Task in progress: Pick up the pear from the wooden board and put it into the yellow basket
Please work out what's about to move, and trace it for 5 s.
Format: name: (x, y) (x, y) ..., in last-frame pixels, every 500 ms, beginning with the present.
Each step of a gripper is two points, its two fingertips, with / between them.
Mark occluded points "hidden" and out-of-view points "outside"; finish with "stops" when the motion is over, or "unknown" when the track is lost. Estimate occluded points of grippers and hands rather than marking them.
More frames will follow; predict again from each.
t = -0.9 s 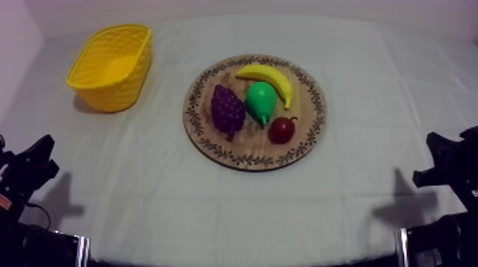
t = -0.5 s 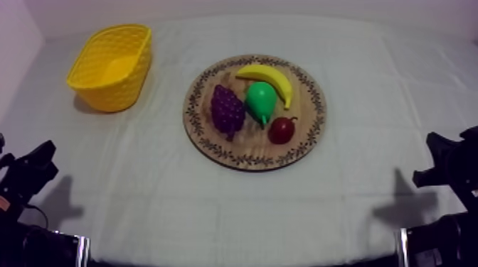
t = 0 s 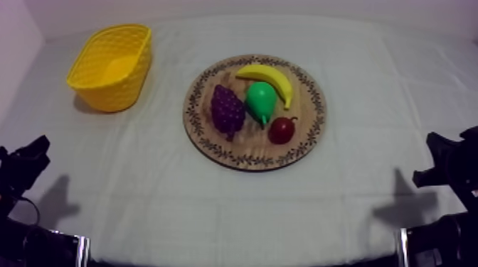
green pear: (261, 101) (261, 101) (261, 101) (261, 101) (261, 101) (261, 101) (261, 101) (262, 102) (258, 98) (180, 9) (93, 25)
robot's left gripper: (45, 143)/(47, 143) (37, 74)/(40, 73) (112, 37)/(116, 35) (199, 75)/(204, 74) (198, 92)/(252, 89) (207, 91)/(263, 89) (233, 92)/(281, 96) (241, 96)/(275, 99) (238, 89)/(269, 92) (151, 14)/(184, 6) (79, 34)/(106, 27)

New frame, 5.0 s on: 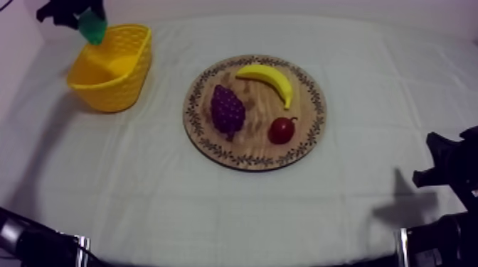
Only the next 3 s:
green pear: (93, 25) (107, 60) (119, 67) (122, 67) stops
robot's left gripper: (79, 34)/(106, 27) (97, 63)/(122, 60) (111, 70)/(135, 68) (107, 63)/(125, 60) (94, 53)/(95, 53) (56, 93)/(56, 93) (52, 146)/(52, 146)

